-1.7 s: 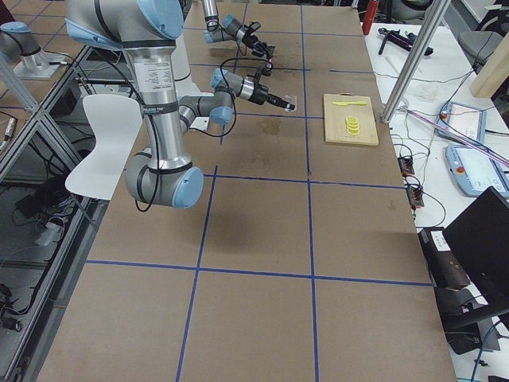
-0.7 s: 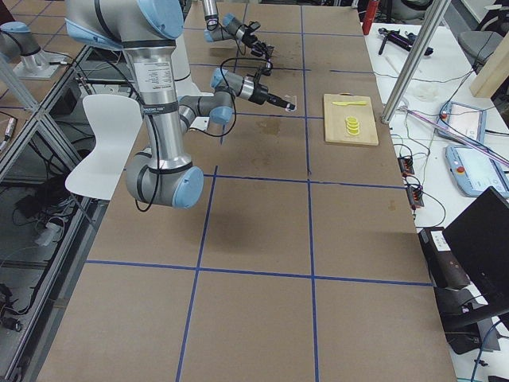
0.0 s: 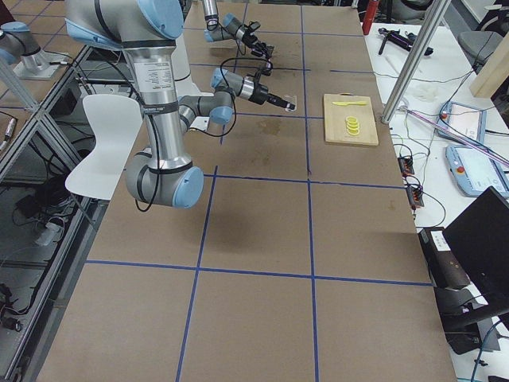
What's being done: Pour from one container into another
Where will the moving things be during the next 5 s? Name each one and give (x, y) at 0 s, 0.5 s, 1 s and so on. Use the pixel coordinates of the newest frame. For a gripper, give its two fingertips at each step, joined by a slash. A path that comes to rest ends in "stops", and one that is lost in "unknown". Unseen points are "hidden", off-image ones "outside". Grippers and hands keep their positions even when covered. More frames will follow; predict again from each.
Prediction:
robot's left gripper: (269, 61)/(267, 63) (269, 61)/(267, 63) (270, 59)/(265, 63) (271, 56)/(263, 62) (273, 49)/(265, 55) (277, 39)/(268, 45) (290, 29)/(280, 37) (306, 11)/(296, 23) outside/(307, 2) outside outside

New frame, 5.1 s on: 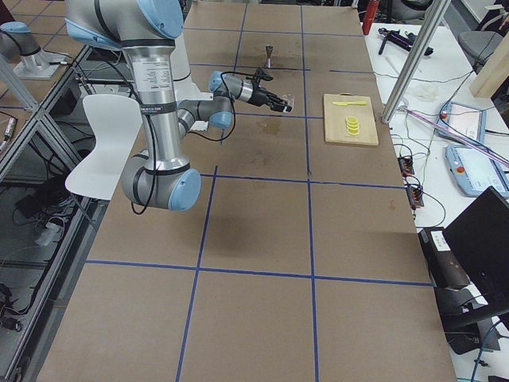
clear glass cup: (288, 103) (285, 121) (281, 139) (278, 157) (275, 164) (271, 169) (268, 174) stops
robot's right gripper: (288, 105)/(291, 110) (284, 118)/(287, 125) (283, 134)/(285, 142) (280, 158)/(281, 167) (272, 166)/(273, 175) (270, 170)/(271, 179) (270, 173)/(271, 181) (270, 174)/(270, 182) (268, 170)/(268, 184) (268, 165)/(269, 181) (273, 154)/(275, 170)

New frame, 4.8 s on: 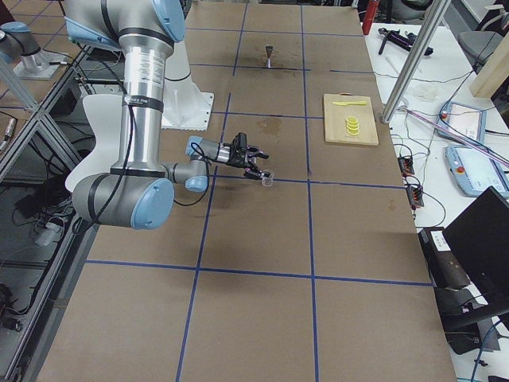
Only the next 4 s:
robot's right gripper: (269, 158)/(271, 174) (285, 157)/(288, 174) (298, 181)/(302, 201) (284, 217)/(288, 240) (260, 241)/(260, 267) (256, 246)/(255, 272) stops

